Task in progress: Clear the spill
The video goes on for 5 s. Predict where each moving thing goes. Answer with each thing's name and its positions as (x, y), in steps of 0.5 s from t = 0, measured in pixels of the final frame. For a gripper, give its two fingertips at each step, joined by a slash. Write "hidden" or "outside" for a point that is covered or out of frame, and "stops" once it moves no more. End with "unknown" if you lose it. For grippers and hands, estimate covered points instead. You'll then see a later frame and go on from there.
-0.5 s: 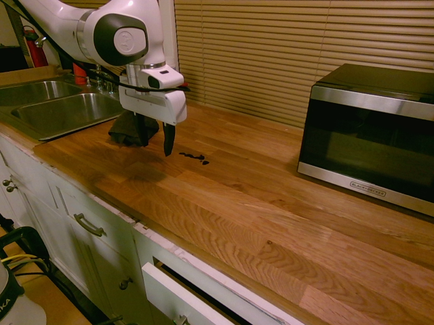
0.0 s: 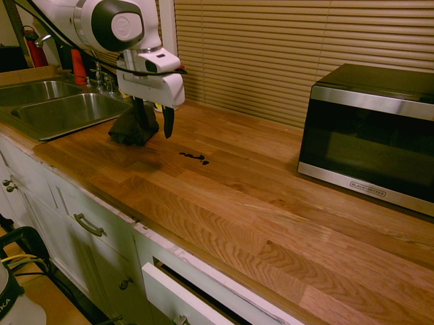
dark cloth: (134, 127) (134, 127) (134, 127) (134, 127) (135, 127) (136, 127) (140, 130) (151, 135) (167, 143) (183, 150) (205, 160)
robot gripper: (144, 129)/(167, 138) (133, 122)/(155, 130) (122, 115)/(143, 121) (121, 113)/(139, 118) (125, 115)/(140, 119) (131, 117)/(143, 120) (140, 118)/(148, 121) (153, 124)/(160, 126) (170, 133)/(177, 135) (186, 141)/(193, 144) (208, 154)/(215, 157)

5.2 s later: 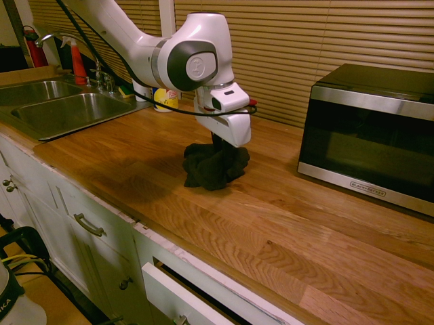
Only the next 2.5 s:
dark cloth: (216, 165) (198, 156) (179, 147) (151, 135) (144, 131) (139, 128)
robot gripper: (218, 159)/(225, 162) (195, 147)/(202, 150) (172, 136)/(179, 138) (142, 122)/(149, 124) (137, 119)/(143, 121) (133, 117)/(139, 119)

